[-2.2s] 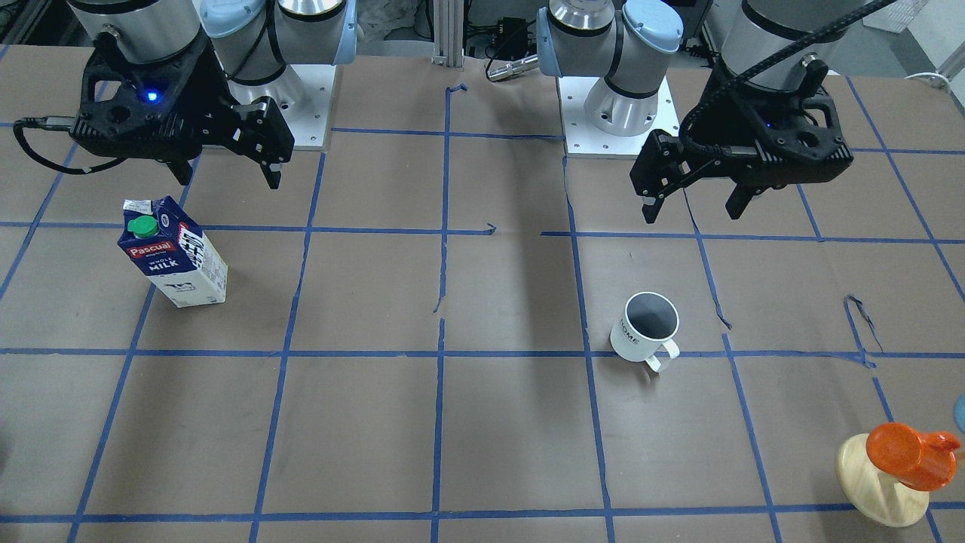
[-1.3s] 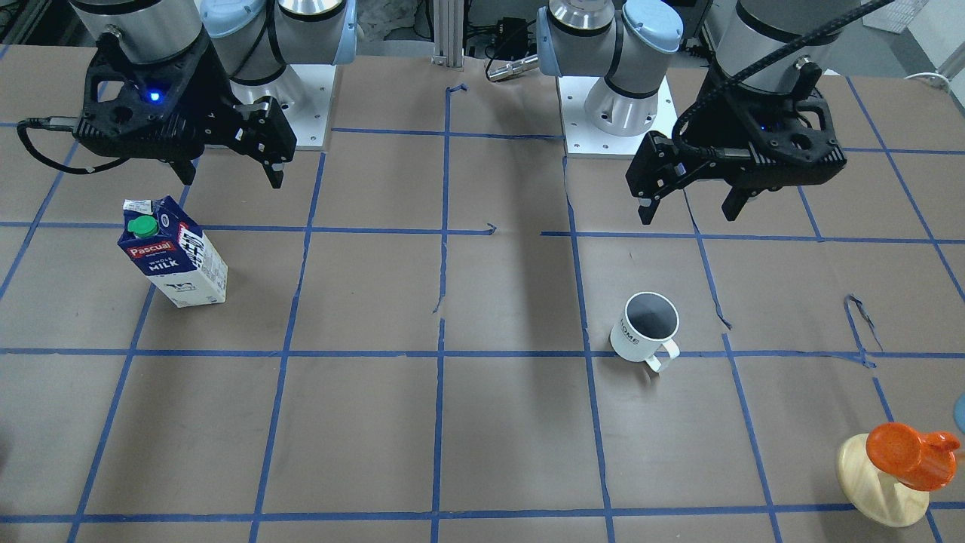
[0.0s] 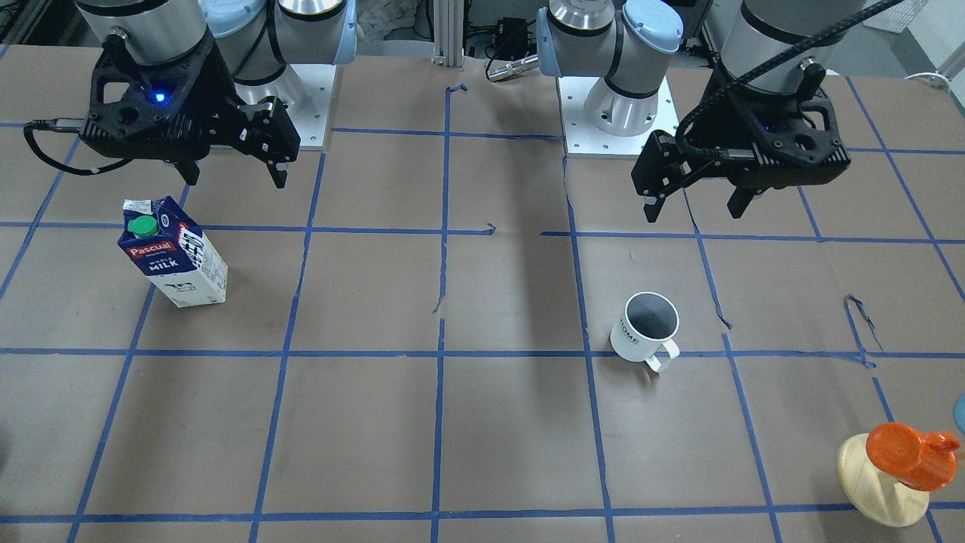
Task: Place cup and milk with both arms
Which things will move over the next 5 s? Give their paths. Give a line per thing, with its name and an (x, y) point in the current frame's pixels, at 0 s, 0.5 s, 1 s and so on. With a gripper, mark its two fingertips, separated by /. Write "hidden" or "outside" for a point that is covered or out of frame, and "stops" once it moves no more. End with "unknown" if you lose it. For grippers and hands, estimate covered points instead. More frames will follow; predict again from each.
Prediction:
white mug: (645, 329) (645, 329) (645, 329) (645, 329) (645, 329) (641, 329) (636, 329) (632, 329) (583, 317) (528, 305) (460, 290)
robot's left gripper: (730, 213)/(654, 217) (733, 212)/(657, 218) (733, 212)/(657, 218) (731, 227)/(659, 231) (737, 281)/(678, 282) (711, 310)/(657, 310) (692, 319)/(651, 319) (661, 323)/(655, 323) (603, 310)/(601, 310) (509, 281)/(506, 282) (483, 274)/(480, 274)

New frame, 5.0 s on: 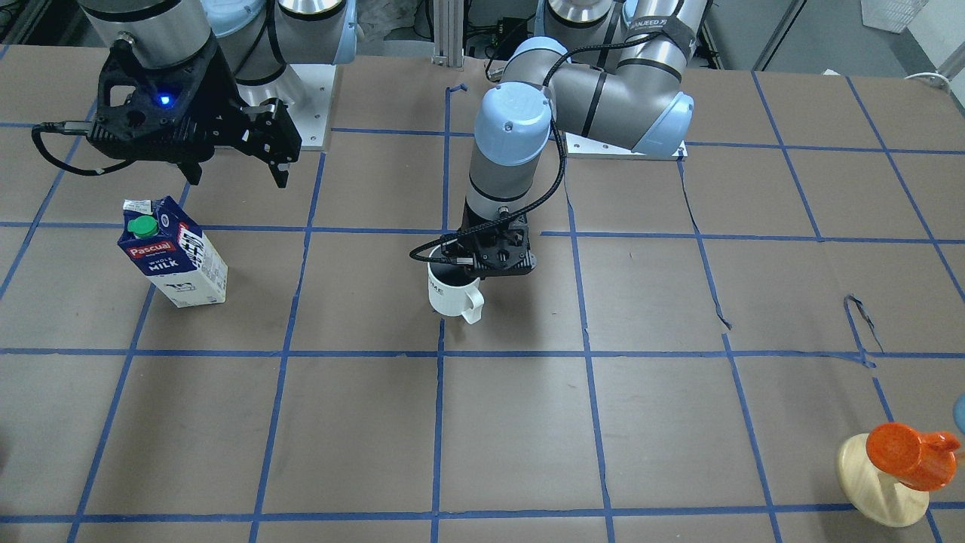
blue and white milk carton: (175, 253) (175, 253) (175, 253) (175, 253) (175, 253) (175, 253) (184, 269) (193, 285) (259, 289) (346, 288) (355, 287)
robot's left gripper: (481, 275)/(478, 275) (474, 287)/(468, 287) (489, 291)/(455, 291) (582, 281)/(523, 277) (709, 218)/(639, 211) (729, 216)/(656, 209) (735, 209)/(658, 202) stops
robot's right gripper: (282, 182)/(203, 179) (281, 182)/(203, 179) (253, 193)/(174, 191) (176, 205)/(102, 207) (167, 213)/(101, 215) (187, 222)/(129, 225) (174, 229)/(146, 231) (179, 244)/(151, 245) (284, 262)/(257, 262) (365, 256)/(338, 255) (384, 256)/(358, 256)

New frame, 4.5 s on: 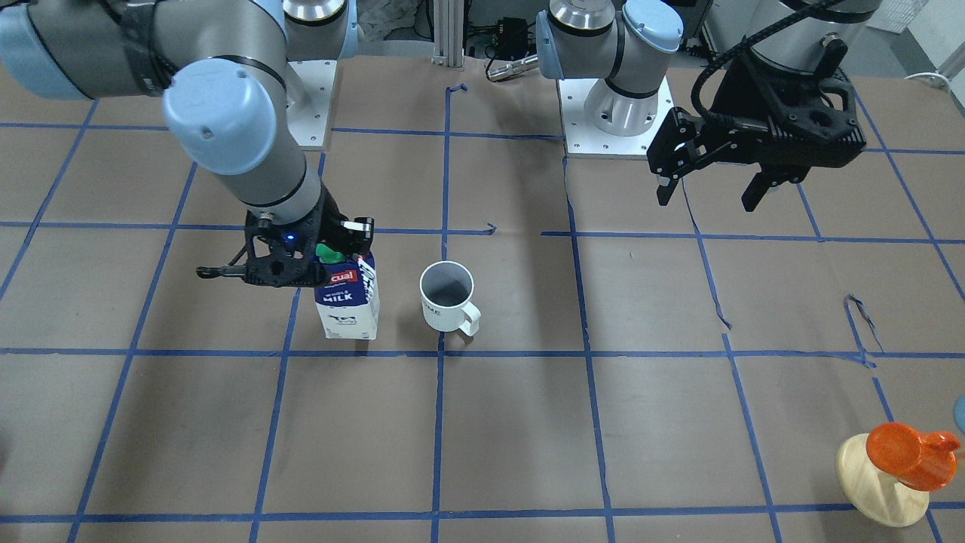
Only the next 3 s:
blue and white milk carton: (345, 288) (355, 287) (364, 286) (373, 285) stops
robot's right gripper: (363, 256)/(337, 255) (384, 256)/(358, 256) (388, 257)/(355, 256) (385, 258)/(320, 258) (322, 233)/(244, 232) (267, 176)/(188, 177) (269, 181)/(188, 181)

